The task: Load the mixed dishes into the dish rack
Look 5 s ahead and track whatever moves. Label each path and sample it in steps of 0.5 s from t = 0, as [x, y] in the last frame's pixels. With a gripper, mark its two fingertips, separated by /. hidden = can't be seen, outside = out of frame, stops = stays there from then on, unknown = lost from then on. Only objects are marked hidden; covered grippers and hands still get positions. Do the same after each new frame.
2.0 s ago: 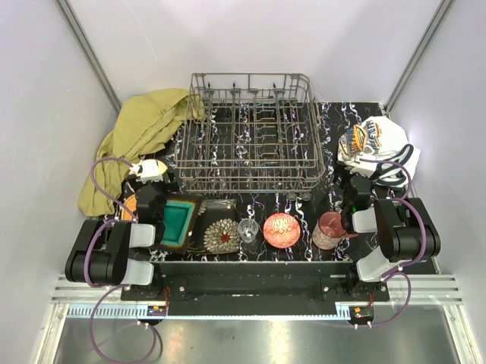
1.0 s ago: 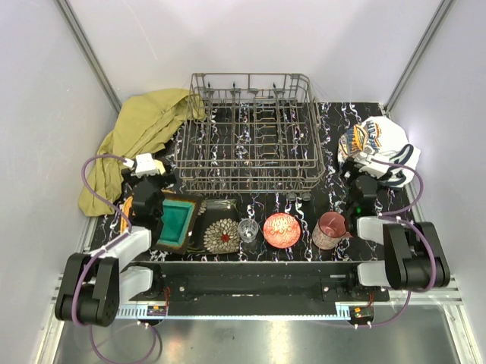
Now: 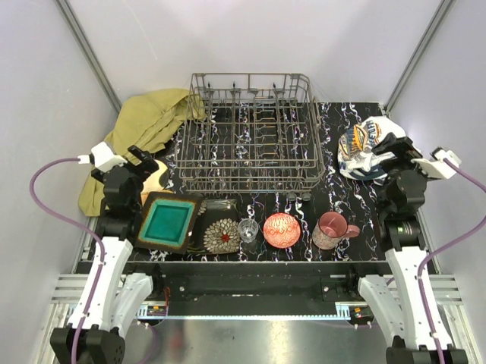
pink patterned mug: [332, 231] [332, 231] [332, 231] [332, 231] [332, 231] [332, 231] [332, 231] [329, 229] [326, 229] [330, 222] [332, 205]
robot's left gripper: [122, 167]/[146, 152] [130, 168]/[154, 155] [132, 174]/[157, 162] [134, 176]/[158, 163] [135, 178]/[159, 165] [136, 176]/[160, 164] [138, 176]/[162, 164] stops
robot's right gripper: [392, 134]/[414, 154] [371, 128]/[396, 144] [351, 168]/[371, 184] [340, 217]/[358, 234] [333, 228]/[348, 242] [333, 230]/[346, 242] [332, 228]/[343, 239] [332, 233]/[340, 240] [331, 234]/[335, 237] [336, 236]/[339, 239] [349, 219]/[352, 221]

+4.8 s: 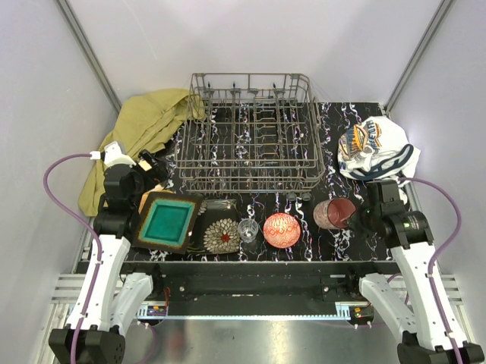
pink patterned mug: [335, 214] [328, 188] [318, 162] [294, 131] [275, 117] [262, 108] [259, 105] [257, 106] [257, 108] [256, 108] [254, 111]
robot's left gripper: [140, 175]/[163, 162] [139, 169]/[164, 159] [150, 149]/[174, 146] [181, 135]/[193, 130] [208, 122]/[215, 113] [223, 107]/[228, 97] [229, 108]/[234, 97] [233, 106]/[236, 95] [236, 105]/[238, 94] [238, 106]/[239, 94] [239, 109]/[239, 98]
robot's right gripper: [345, 223]/[347, 225] [353, 206]/[355, 208] [331, 169]/[333, 171] [306, 139]/[308, 140] [286, 121]/[287, 122] [272, 118]/[272, 120] [267, 115]/[266, 116] [263, 117]/[263, 119] stops

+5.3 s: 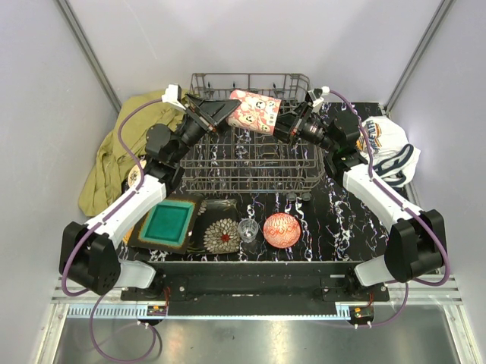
pink patterned mug: [254, 112] [253, 113] [253, 114] [254, 116] [254, 119] [254, 119] [254, 124] [254, 127] [255, 127] [260, 126] [260, 124]
robot's left gripper: [240, 111]/[240, 101] [244, 113]/[242, 104] [248, 116]/[248, 106] [250, 117]/[250, 106] [251, 115]/[251, 104] [252, 115]/[252, 104] [250, 119]/[249, 108] stops
robot's right gripper: [261, 122]/[260, 123] [260, 122]/[260, 124] [259, 125]/[259, 126] [260, 127]/[260, 128] [260, 129]/[259, 131] [260, 129]/[260, 131] [260, 133]/[260, 135] [261, 132]/[260, 134] [262, 133]/[262, 135] [267, 132]/[267, 134] [267, 131]/[266, 132]

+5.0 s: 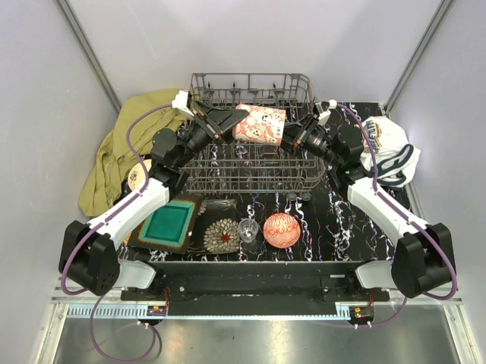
pink patterned mug: [260, 124] [259, 124] [259, 124] [259, 124] [260, 124] [261, 123] [258, 118] [248, 102] [239, 87] [235, 93] [221, 101]
robot's left gripper: [248, 121]/[247, 111] [253, 124]/[253, 114] [254, 125]/[254, 115] [255, 125]/[255, 115] [256, 125]/[255, 115] [259, 128]/[260, 118] [251, 118]/[251, 107] [230, 98]/[233, 85] [221, 81]/[234, 69] [219, 91]/[237, 82] [204, 97]/[225, 92]
robot's right gripper: [267, 131]/[266, 132] [266, 130]/[266, 132] [265, 131]/[265, 132] [265, 131]/[265, 132] [266, 130]/[266, 132] [267, 125]/[265, 135] [273, 130]/[271, 139] [290, 137]/[289, 147] [292, 144]/[297, 151] [297, 150]/[306, 157] [298, 151]/[307, 158]

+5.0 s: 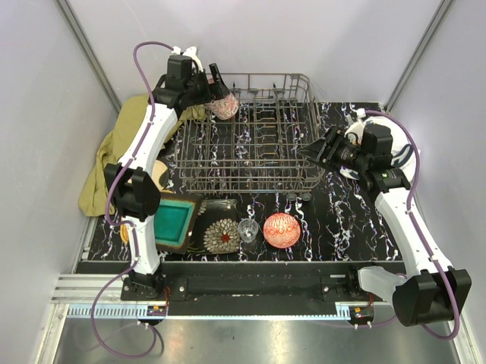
pink patterned mug: [222, 101] [209, 102] [205, 106] [205, 112] [207, 118] [209, 123] [211, 126] stops
robot's left gripper: [206, 96]/[227, 91] [194, 98]/[217, 95] [190, 101]/[213, 100] [192, 108]/[215, 108] [193, 114]/[215, 114] [196, 118]/[218, 119] [198, 123]/[219, 124] [197, 123]/[219, 124] [191, 111]/[215, 112] [180, 91]/[207, 91] [158, 103]/[188, 101]
robot's right gripper: [299, 151]/[307, 157] [299, 153]/[308, 159] [299, 152]/[308, 159] [299, 152]/[307, 159] [299, 152]/[307, 158] [300, 152]/[308, 158] [300, 152]/[308, 158] [300, 152]/[308, 158] [301, 152]/[309, 159] [302, 155]/[310, 161] [312, 169]/[323, 175]

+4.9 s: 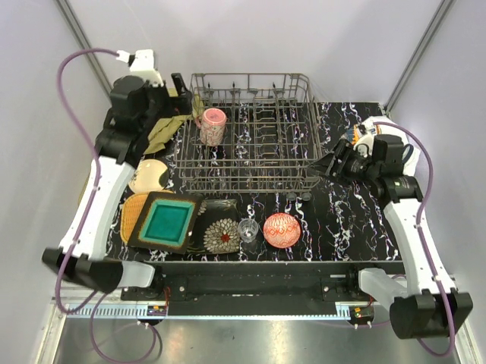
clear drinking glass: [248, 230] [248, 230] [248, 230] [248, 230] [248, 230] [248, 231] [249, 229] [264, 197] [247, 176] [241, 168] [235, 162]
robot's left gripper: [161, 95]/[191, 93] [158, 127]/[187, 126] [158, 137]/[186, 136] [155, 140]/[183, 139] [157, 144]/[185, 143] [156, 145]/[185, 145] [156, 145]/[185, 145] [179, 146]/[201, 145] [205, 142]/[213, 141] [212, 147]/[212, 146] [221, 154]/[218, 155]
robot's right gripper: [309, 166]/[319, 173] [309, 190]/[321, 194] [266, 225]/[280, 223] [251, 220]/[262, 218] [250, 222]/[260, 220] [251, 227]/[257, 226] [258, 227]/[258, 227] [276, 196]/[276, 196] [259, 172]/[259, 172] [249, 162]/[249, 162] [245, 160]/[245, 160]

